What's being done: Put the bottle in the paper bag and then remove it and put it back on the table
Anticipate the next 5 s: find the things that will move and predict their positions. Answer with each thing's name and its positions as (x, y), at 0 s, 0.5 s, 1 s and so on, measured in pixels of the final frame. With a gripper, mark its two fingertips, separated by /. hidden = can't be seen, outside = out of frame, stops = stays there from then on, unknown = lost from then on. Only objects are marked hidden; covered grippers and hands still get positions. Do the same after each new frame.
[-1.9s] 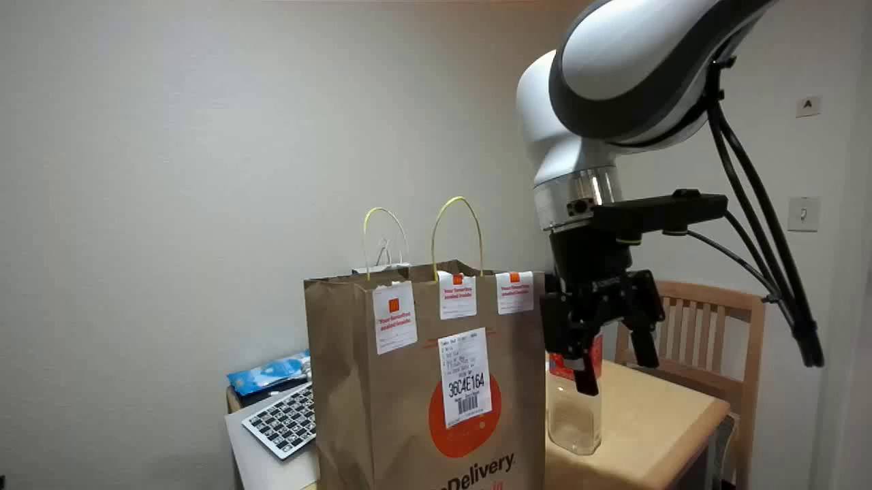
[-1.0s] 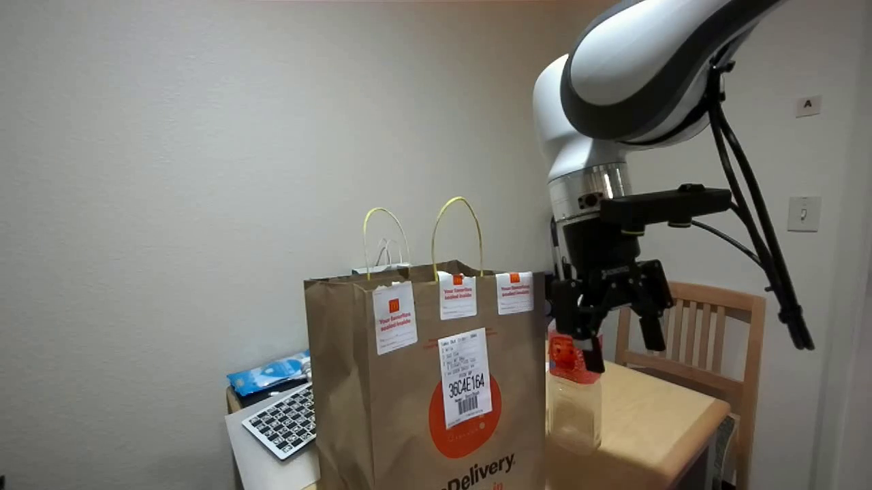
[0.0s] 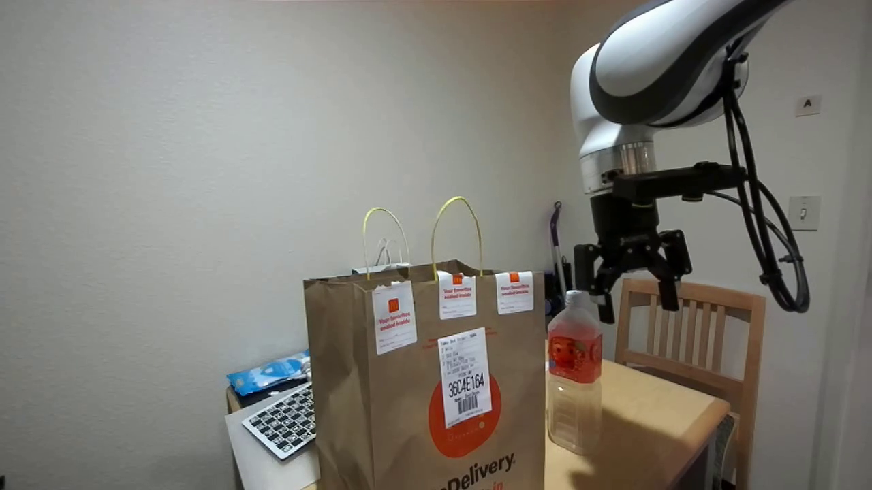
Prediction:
clear plastic bottle with red label: (575, 376) (575, 376) (575, 376) (575, 376) (575, 376) (575, 376) (575, 375) (574, 372) (575, 361) (581, 324) (580, 287)
gripper: (669, 311)/(611, 323) (650, 300)/(595, 307) (645, 304)/(592, 312) (632, 295)/(591, 308) (619, 293)/(579, 305) (605, 297)/(567, 308) (593, 304)/(564, 315) (582, 309)/(568, 314) (580, 305)/(568, 310) (594, 245)/(578, 247) (599, 229)/(582, 232)

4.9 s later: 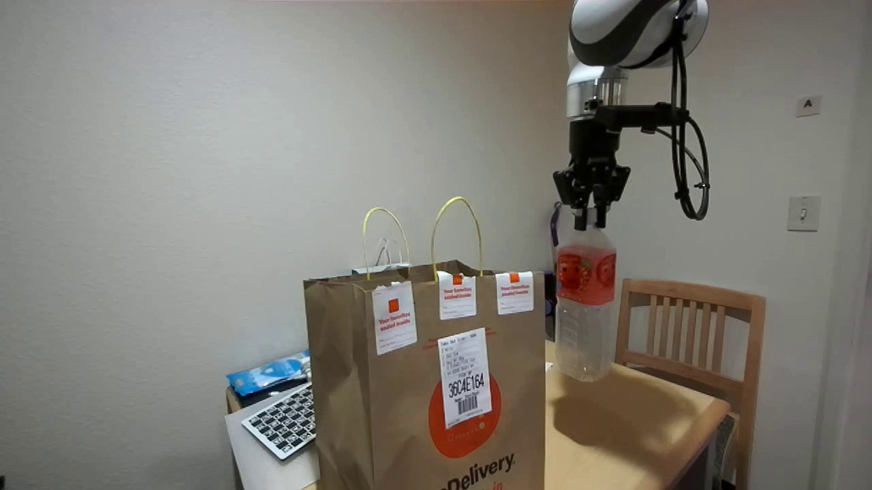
clear plastic bottle with red label: (586, 298) (562, 258) (526, 196) (505, 178) (471, 157) (456, 170) (467, 216) (472, 260) (472, 287) (470, 307) (469, 327)
gripper: (599, 228)/(583, 230) (584, 200)/(568, 202) (550, 121)/(533, 122) (539, 103)/(523, 104) (500, 69)/(482, 66) (478, 79)/(460, 76) (484, 129)/(466, 127) (489, 183)/(473, 184) (486, 190)/(470, 191) (484, 229)/(468, 232) (476, 244)/(459, 247)

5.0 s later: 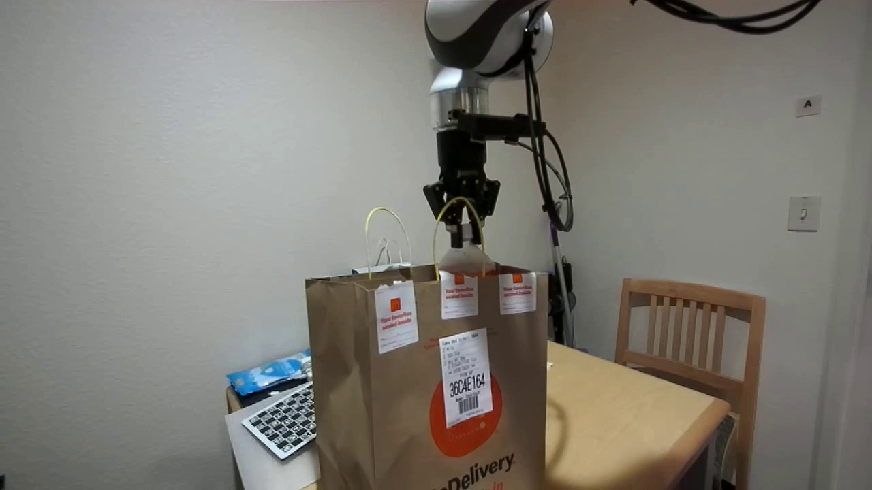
clear plastic bottle with red label: (469, 327) (472, 301) (482, 249) (494, 192) (503, 144) (523, 133) (526, 162) (526, 194) (547, 224) (558, 246) (564, 268)
gripper: (476, 244)/(459, 247) (478, 230)/(461, 233) (499, 140)/(482, 142) (503, 114)/(485, 115) (516, 62)/(498, 63) (550, 28)/(531, 30) (543, 89)/(524, 89) (545, 127)/(527, 128) (556, 152)/(539, 154) (572, 191)/(555, 194) (573, 197)/(556, 200)

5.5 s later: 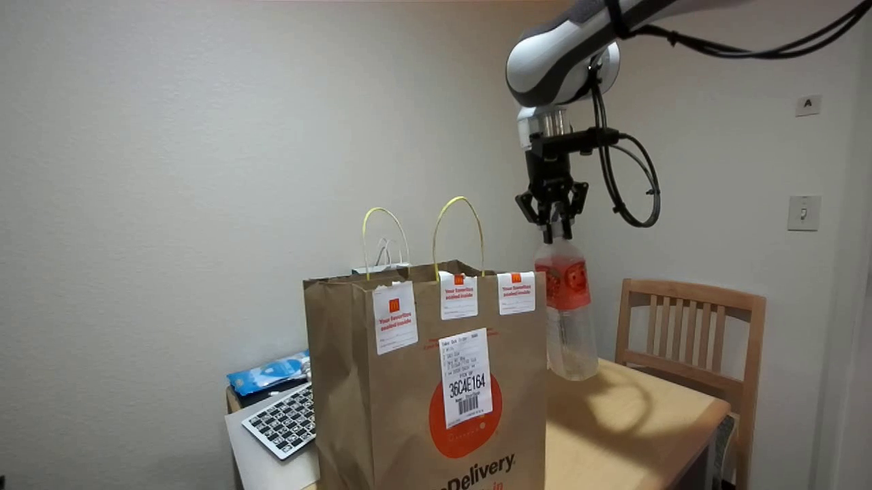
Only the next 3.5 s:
clear plastic bottle with red label: (565, 304) (567, 318) (561, 332) (557, 345) stops
gripper: (567, 239)/(551, 243) (565, 256)/(550, 260) (559, 270)/(544, 275) (554, 293)/(540, 297) (556, 292)/(542, 296) (565, 294)/(543, 300) (566, 287)/(534, 296) (558, 238)/(530, 254)

